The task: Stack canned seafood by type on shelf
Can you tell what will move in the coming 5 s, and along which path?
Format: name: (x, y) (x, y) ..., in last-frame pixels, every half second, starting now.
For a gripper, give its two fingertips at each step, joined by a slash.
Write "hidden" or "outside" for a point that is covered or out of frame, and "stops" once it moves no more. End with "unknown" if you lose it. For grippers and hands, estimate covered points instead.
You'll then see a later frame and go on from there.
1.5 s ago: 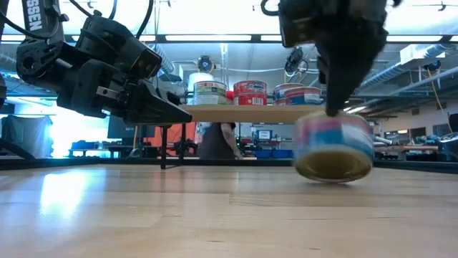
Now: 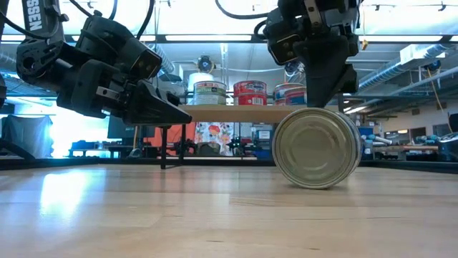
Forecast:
blue and pink seafood can: (317, 148) (321, 148) (325, 148) (320, 135) (314, 119) (297, 89) (274, 48) (287, 49) (298, 53) (304, 67) (305, 75)
robot's right gripper: (313, 110)/(314, 113) (315, 96)/(325, 112) (317, 82)/(329, 102) (320, 116)/(326, 119) (327, 120)/(328, 121) (307, 52)/(308, 52) (275, 38)/(274, 30) (280, 34)/(279, 23) (305, 54)/(303, 41) (310, 68)/(307, 55) (308, 77)/(306, 64)

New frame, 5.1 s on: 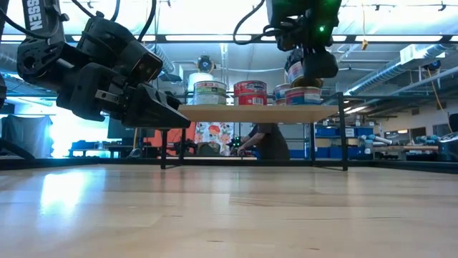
robot's left gripper: (187, 124)/(187, 124) (187, 124)/(187, 124) (187, 124)/(187, 124) (187, 123)/(187, 123) (190, 117)/(189, 117) (194, 107)/(193, 107) (195, 109)/(195, 109) (196, 105)/(196, 105) (183, 87)/(183, 86) (159, 89)/(159, 88) (149, 87)/(149, 87)
robot's right gripper: (309, 79)/(306, 65) (312, 86)/(308, 71) (311, 86)/(307, 71) (307, 64)/(307, 59) (301, 76)/(301, 76) (293, 79)/(293, 79) (306, 77)/(306, 77) (324, 78)/(324, 78) (340, 77)/(340, 78) (343, 76)/(343, 76) (343, 81)/(343, 81)

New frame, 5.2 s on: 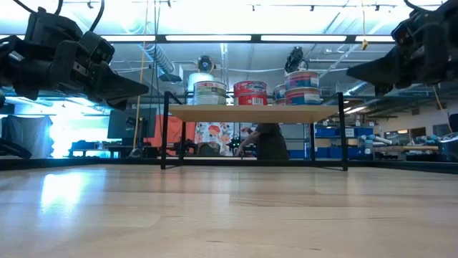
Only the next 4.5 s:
robot's left gripper: (147, 89)/(147, 89) (137, 81)/(137, 80) (127, 77)/(127, 77) (129, 81)/(129, 81) stops
robot's right gripper: (346, 74)/(346, 74) (355, 68)/(355, 69) (355, 68)/(355, 69) (354, 69)/(354, 69) stops

